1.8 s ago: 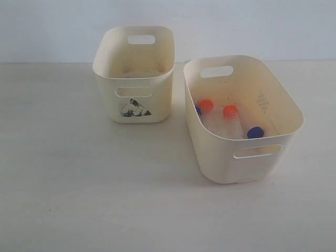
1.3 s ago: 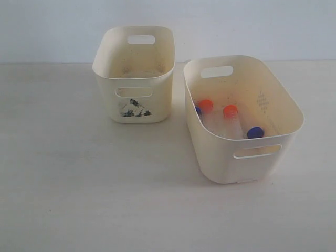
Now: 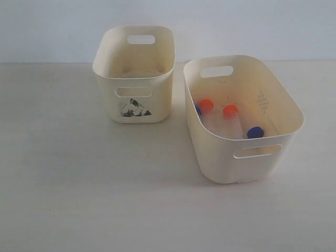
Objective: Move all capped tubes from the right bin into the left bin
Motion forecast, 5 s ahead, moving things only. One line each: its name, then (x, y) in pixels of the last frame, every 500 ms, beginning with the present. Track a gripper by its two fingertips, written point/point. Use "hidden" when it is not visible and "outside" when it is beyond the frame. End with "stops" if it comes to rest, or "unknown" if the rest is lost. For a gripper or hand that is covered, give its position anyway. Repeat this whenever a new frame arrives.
clear tube with orange cap: (233, 123) (233, 123) (233, 123) (233, 123) (233, 123) (233, 123) (234, 123) (237, 123) (238, 124) (223, 83) (204, 33)
labelled tube with orange cap: (211, 118) (211, 118) (211, 118) (211, 118) (211, 118) (211, 118) (212, 118) (215, 117) (217, 116) stops
robot's right gripper: outside (295, 7)/(296, 7) (253, 27)/(253, 27) (240, 75)/(241, 75) (216, 96)/(231, 93) (222, 122)/(238, 118) (222, 111)/(237, 107) (225, 118)/(239, 114) (226, 127)/(243, 121) (230, 120)/(244, 116) (191, 24)/(206, 24)

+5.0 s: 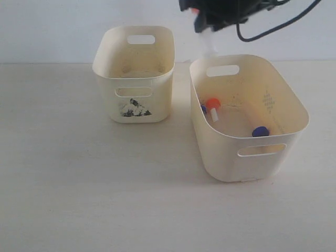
clear tube with orange cap: (204, 33) (156, 15) hidden hidden hidden hidden hidden hidden hidden hidden hidden
labelled tube with orange cap: (218, 116) (218, 116) (218, 116) (218, 116) (218, 116) (218, 116) (217, 116) (218, 115) (218, 109) (197, 100) (161, 91)
robot's right gripper: (191, 24)/(206, 24) (144, 0)/(163, 5) outside (250, 2)/(251, 3) (237, 65)/(237, 65) (226, 82)/(226, 82) (225, 102)/(226, 102) (213, 112)/(234, 111) (213, 124)/(226, 123) (203, 44)/(218, 45) (131, 18)/(145, 19)

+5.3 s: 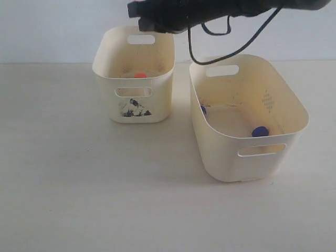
labelled tube with orange cap: (139, 86) (140, 79) (149, 78) stops
clear tube with blue cap: (208, 123) (208, 123) (208, 123) (208, 123) (208, 123) (208, 123) (208, 123) (208, 123) (200, 108) (176, 73) (153, 37)
robot's right gripper: (138, 21)/(141, 22) outside (225, 70)/(225, 70) (210, 107)/(210, 107) (211, 115)/(211, 115) (198, 105)/(222, 111) (198, 110)/(222, 114) (200, 125)/(216, 126) (203, 125)/(215, 125) (214, 67)/(228, 66) outside

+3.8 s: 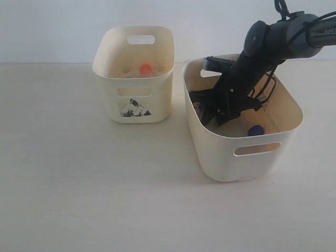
labelled tube with orange cap: (146, 78) (146, 78) (146, 78) (145, 78) (140, 78) (135, 77) stops
clear tube with blue cap: (209, 122) (186, 87) (162, 51) (143, 29) (139, 58) (134, 87) (133, 92) stops
robot's right gripper: (203, 125)/(216, 126) (208, 110)/(221, 110) outside (127, 17)/(146, 19) outside (262, 26)/(264, 25) (233, 76)/(234, 75) (231, 95)/(232, 94) (238, 106)/(239, 105) (238, 114)/(239, 114) (231, 111)/(232, 111)

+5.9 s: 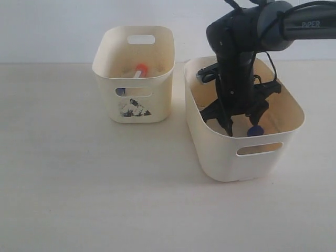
clear tube with blue cap: (257, 139) (251, 139) (244, 140) (242, 133) hidden hidden hidden hidden hidden hidden hidden
robot's right gripper: (230, 134)/(252, 124) (231, 142)/(267, 124) (236, 145)/(252, 138) (235, 140)/(251, 134) (165, 24)/(185, 23) outside outside outside outside outside outside

